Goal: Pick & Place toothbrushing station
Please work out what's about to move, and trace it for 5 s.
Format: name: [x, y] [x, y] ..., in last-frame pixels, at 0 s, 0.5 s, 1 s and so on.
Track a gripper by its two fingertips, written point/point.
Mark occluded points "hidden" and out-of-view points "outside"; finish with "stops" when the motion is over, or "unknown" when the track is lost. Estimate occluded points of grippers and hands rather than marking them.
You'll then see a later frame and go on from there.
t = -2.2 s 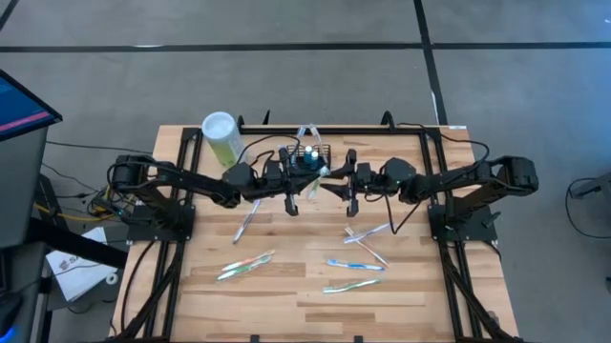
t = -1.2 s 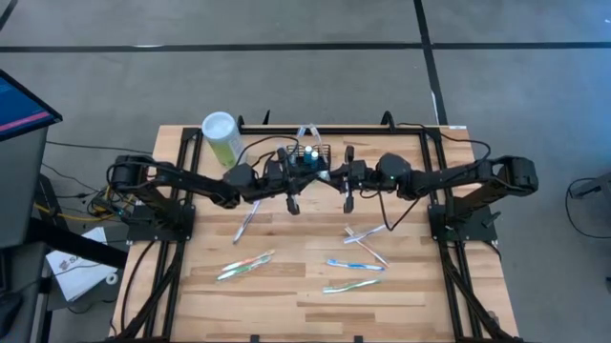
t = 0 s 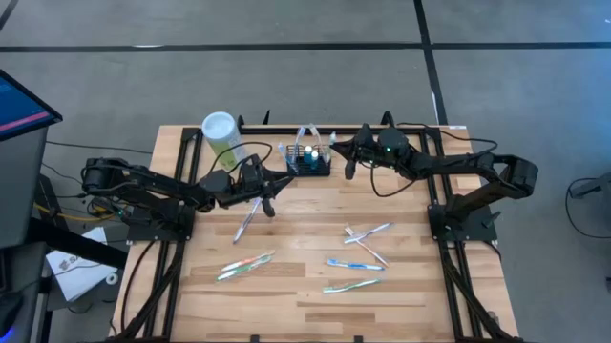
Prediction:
robot's right gripper: [331, 145]/[331, 145] [325, 148]/[325, 148] [323, 152]/[324, 150] [324, 149]/[327, 143] [329, 153]/[333, 146] [335, 197]/[336, 190] [353, 230]/[351, 222] [361, 234]/[359, 227] [363, 235]/[361, 228] [364, 238]/[363, 231] [362, 234]/[362, 233]

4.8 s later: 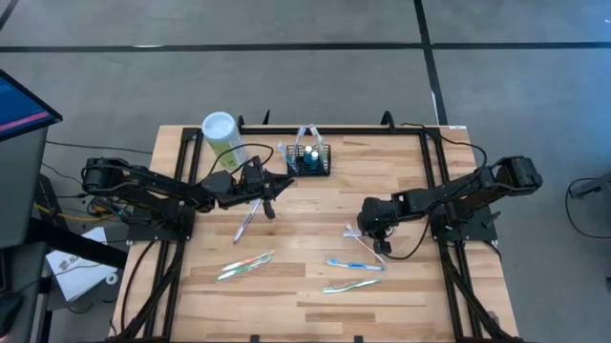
pale lavender toothbrush: [368, 232] [363, 229] [347, 216] [329, 195] [317, 188] [302, 185] [297, 185] [295, 177] [292, 164] [290, 156] [290, 151]
robot's left gripper: [293, 177]/[294, 180] [293, 177]/[294, 180] [293, 177]/[294, 180] [293, 178]/[294, 181] [292, 173]/[294, 182] [293, 175]/[295, 185] [293, 178]/[294, 182] [293, 176]/[293, 176] [290, 161]/[290, 161] [287, 144]/[287, 144] [289, 130]/[290, 130]
robot's right gripper: [363, 234]/[363, 233] [359, 232]/[359, 232] [342, 217]/[342, 217] [325, 194]/[325, 194] [314, 186]/[314, 186] [299, 184]/[299, 184] [295, 183]/[295, 183] [296, 180]/[296, 178] [301, 173]/[301, 167] stops

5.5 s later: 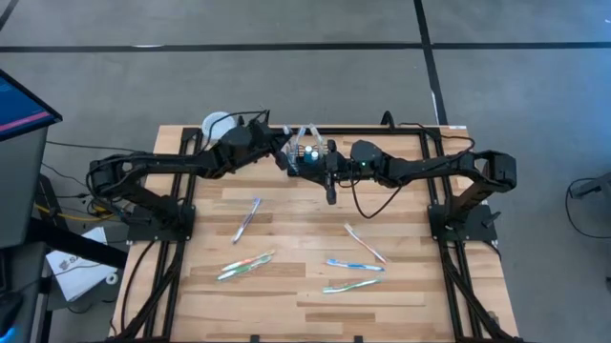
robot's left gripper: [291, 132]/[291, 133] [294, 138]/[295, 138] [293, 137]/[296, 140] [290, 131]/[297, 137] [290, 134]/[296, 141] [288, 175]/[293, 184] [281, 191]/[285, 200] [260, 197]/[265, 203] [248, 201]/[254, 207] [251, 204]/[257, 209] [253, 203]/[258, 209]
robot's right gripper: [303, 176]/[303, 170] [303, 176]/[303, 170] [303, 177]/[303, 170] [303, 178]/[304, 171] [303, 178]/[304, 172] [305, 184]/[305, 178] [309, 201]/[308, 195] [312, 214]/[311, 208] stops

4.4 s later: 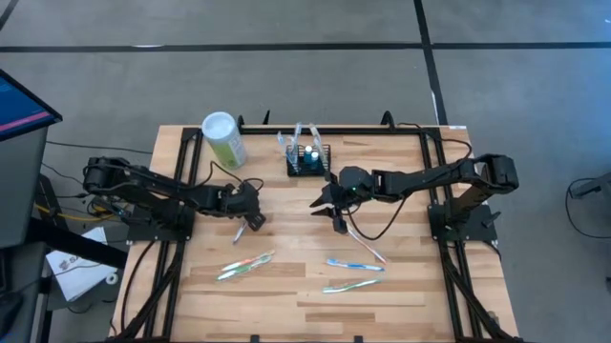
purple and white toothbrush: [247, 220] [247, 220] [247, 213] [253, 209] [276, 191] [282, 188] [288, 187] [295, 187] [296, 186] stops
robot's left gripper: [253, 203]/[259, 209] [253, 203]/[259, 209] [255, 206]/[257, 208] [266, 200]/[266, 201] [286, 186]/[286, 186] [291, 183]/[291, 184] [291, 181]/[291, 182] [304, 182]/[304, 183] stops
robot's right gripper: [312, 214]/[311, 208] [312, 214]/[311, 208] [312, 214]/[311, 208] [312, 214]/[311, 208] [308, 211]/[307, 205] [302, 204]/[301, 197] [298, 191]/[297, 184] [298, 195]/[298, 186] [298, 194]/[297, 180] [297, 187]/[297, 183] [297, 186]/[297, 182]

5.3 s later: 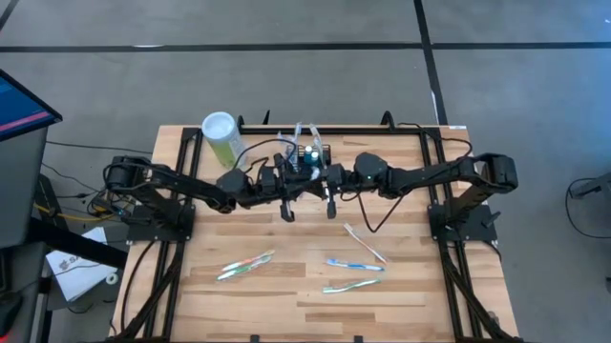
purple and white toothbrush: [308, 184] [307, 182] [308, 172] [315, 157] [324, 143] [332, 134] [331, 133] [329, 131] [327, 134] [325, 137] [324, 142]
robot's left gripper: [316, 179]/[316, 180] [316, 178]/[317, 181] [300, 171]/[303, 180] [296, 177]/[298, 184] stops
robot's right gripper: [297, 187]/[297, 185] [298, 186]/[298, 186] [299, 174]/[299, 174] [306, 154]/[307, 154] [315, 144]/[315, 144] [324, 135]/[324, 135] [323, 133]/[323, 133] [321, 132]/[321, 132] [320, 135]/[320, 135] [317, 140]/[318, 139] [316, 140]/[318, 137]

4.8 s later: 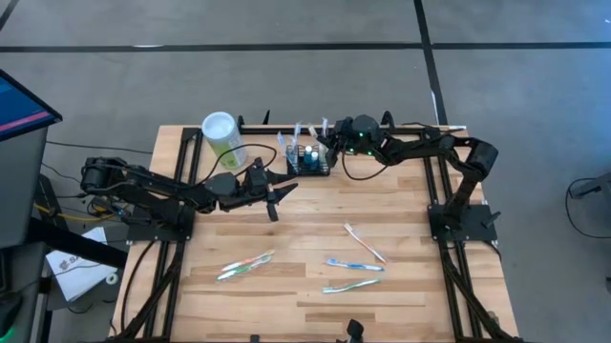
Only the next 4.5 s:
robot's right gripper: [317, 139]/[318, 138] [314, 140]/[318, 134] [320, 136]/[323, 129] [321, 146]/[324, 138] [327, 187]/[327, 179] [341, 224]/[340, 217] [354, 232]/[354, 226] [362, 234]/[363, 228] [359, 238]/[361, 233] [360, 235]/[360, 235]

